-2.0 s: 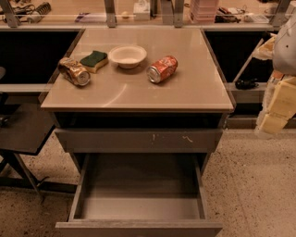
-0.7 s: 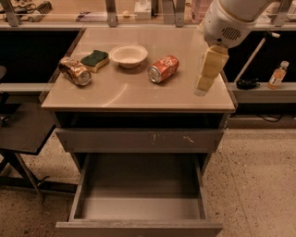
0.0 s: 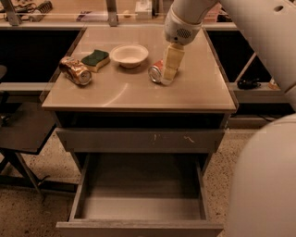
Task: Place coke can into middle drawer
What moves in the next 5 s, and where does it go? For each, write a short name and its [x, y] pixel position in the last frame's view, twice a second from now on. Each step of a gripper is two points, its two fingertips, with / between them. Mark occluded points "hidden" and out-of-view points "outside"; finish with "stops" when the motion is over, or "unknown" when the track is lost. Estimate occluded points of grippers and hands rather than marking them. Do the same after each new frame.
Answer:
red coke can: [162, 69] [162, 69] [162, 69] [162, 69] [162, 69] [162, 69] [162, 69] [163, 69] [165, 67] [166, 63] [177, 47]
robot gripper: [166, 83]/[164, 44] [167, 83]/[165, 47] [172, 85]/[169, 53] [174, 86]/[170, 57] [174, 83]/[170, 56] [167, 85]/[162, 57] [165, 85]/[160, 57] [161, 82]/[158, 61] [159, 79]/[157, 63] [158, 74]/[157, 59] [164, 55]/[164, 37]

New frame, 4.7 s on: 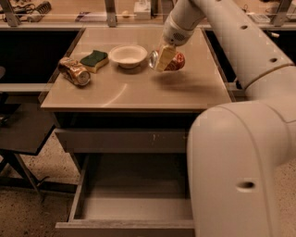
red coke can: [167, 61] [182, 39] [177, 29] [163, 25] [160, 38] [162, 60] [170, 73] [176, 93] [174, 133] [175, 156] [175, 179]
robot gripper: [159, 70]/[157, 55] [167, 47]/[167, 28] [158, 35]/[160, 14] [139, 30]/[145, 5] [133, 44]/[143, 17] [132, 67]/[147, 40] [142, 80]/[160, 53] [152, 98]/[171, 73] [154, 137]/[173, 118] [156, 158]/[174, 143] [158, 180]/[176, 167]

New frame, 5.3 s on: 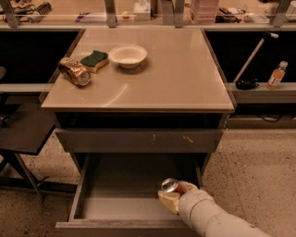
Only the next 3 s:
red coke can: [175, 194] [181, 194] [181, 199] [178, 206] [177, 208] [178, 208] [182, 207]
robot gripper: [159, 194]/[176, 183] [167, 190]/[183, 182] [168, 193]/[183, 187] [167, 200]/[180, 195] [166, 202]/[179, 198] [165, 203]/[180, 198] [163, 205]/[186, 198]

